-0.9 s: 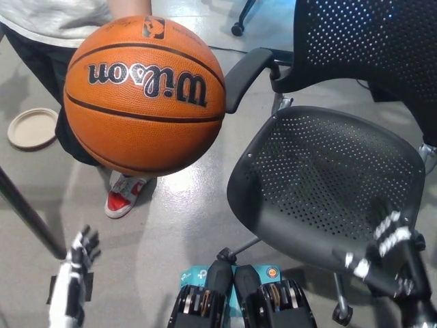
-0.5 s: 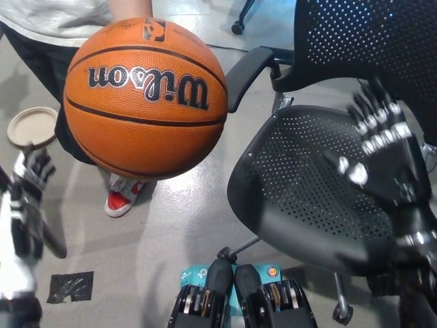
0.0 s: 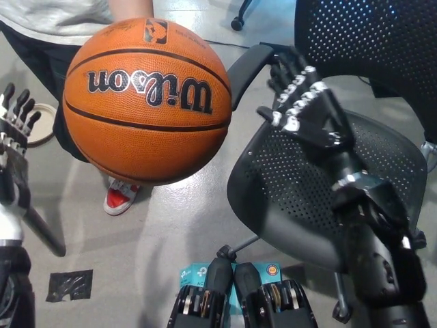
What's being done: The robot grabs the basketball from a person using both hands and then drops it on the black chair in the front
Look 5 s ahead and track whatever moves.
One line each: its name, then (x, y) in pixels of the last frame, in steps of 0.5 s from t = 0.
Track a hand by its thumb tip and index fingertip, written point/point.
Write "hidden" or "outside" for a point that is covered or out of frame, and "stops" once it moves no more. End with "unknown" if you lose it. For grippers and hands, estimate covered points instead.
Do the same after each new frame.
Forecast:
orange basketball: (147, 102) (137, 100) (139, 105) (141, 108) (136, 116) (153, 86) (199, 34) (282, 22) (342, 40) (359, 63) (360, 88)
left robot hand: (0, 128)/(11, 85) (23, 109)/(43, 77) (28, 110)/(47, 80) (37, 113)/(54, 84) (49, 119)/(59, 92) (69, 91)/(76, 65) (104, 24)/(112, 12) (197, 3)/(205, 0) (275, 11)/(283, 4) (303, 29)/(310, 17) (271, 16)/(276, 10)
right robot hand: (259, 110)/(269, 82) (218, 113)/(223, 83) (215, 118)/(221, 83) (213, 115)/(222, 84) (196, 121)/(213, 80) (204, 86)/(232, 40) (257, 30)/(290, 6) (343, 6)/(373, 0) (403, 15)/(422, 0) (421, 35)/(433, 10) outside
human hand: (104, 94)/(128, 146) (98, 94)/(121, 145) (98, 98)/(122, 149) (101, 101)/(125, 152) (101, 108)/(125, 157) (108, 100)/(130, 147) (115, 85)/(135, 124) (69, 34)/(83, 69) (44, 9)/(56, 44) (43, 11)/(55, 46) (39, 14)/(52, 50)

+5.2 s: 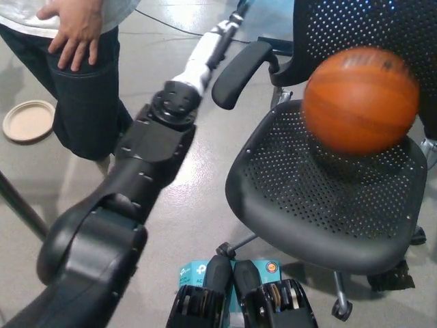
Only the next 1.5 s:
orange basketball: (361, 100) (350, 134) (343, 120) (352, 136)
left robot hand: (247, 2)/(251, 0) (229, 14)/(227, 29) (231, 57)/(234, 58) (145, 166)/(154, 165)
human hand: (38, 16)/(50, 51) (46, 12)/(58, 48) (44, 14)/(56, 50) (51, 19)/(62, 54)

